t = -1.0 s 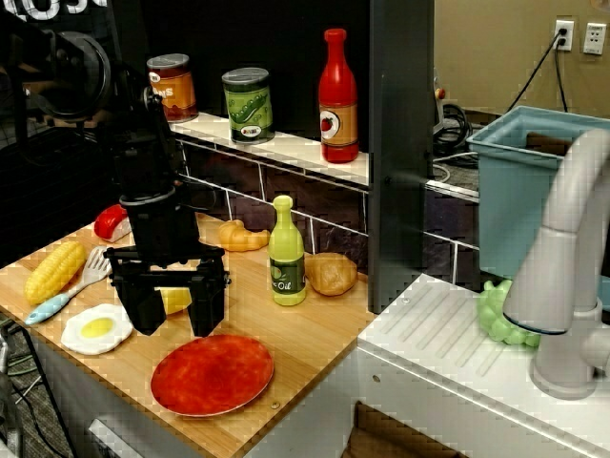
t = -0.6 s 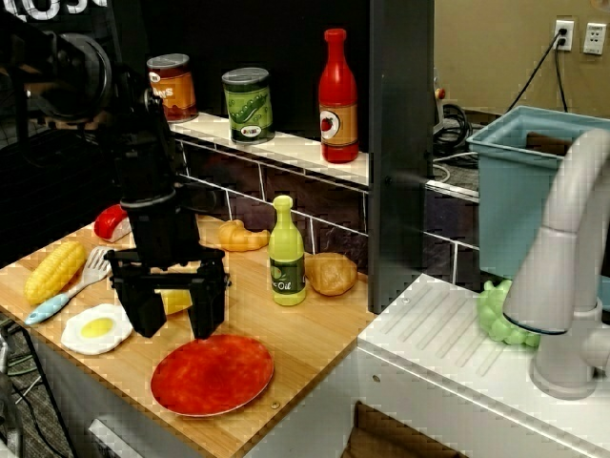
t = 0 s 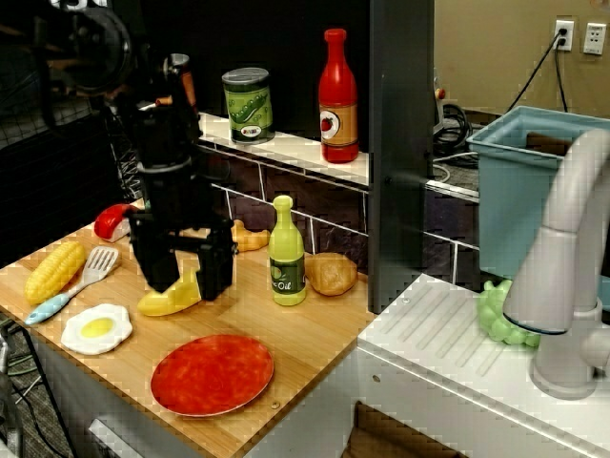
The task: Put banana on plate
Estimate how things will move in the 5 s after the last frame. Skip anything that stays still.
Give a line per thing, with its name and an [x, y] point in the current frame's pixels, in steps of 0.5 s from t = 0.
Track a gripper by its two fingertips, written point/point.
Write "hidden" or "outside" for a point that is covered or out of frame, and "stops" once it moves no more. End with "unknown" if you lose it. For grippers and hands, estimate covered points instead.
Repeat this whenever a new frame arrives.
yellow toy banana: [182, 291] [182, 291] [182, 291] [182, 291] [182, 291] [177, 292] [170, 283] [162, 271] [152, 280] [144, 319] [151, 361]
black robot gripper: [162, 290]/[211, 299] [157, 254]/[195, 265] [160, 250]/[190, 265] [158, 264]/[187, 279] [163, 281]/[194, 293] [160, 295]/[190, 309] [152, 288]/[184, 302] [144, 276]/[177, 290] [135, 284]/[169, 298] [129, 321]/[163, 339] [135, 364]/[170, 385]

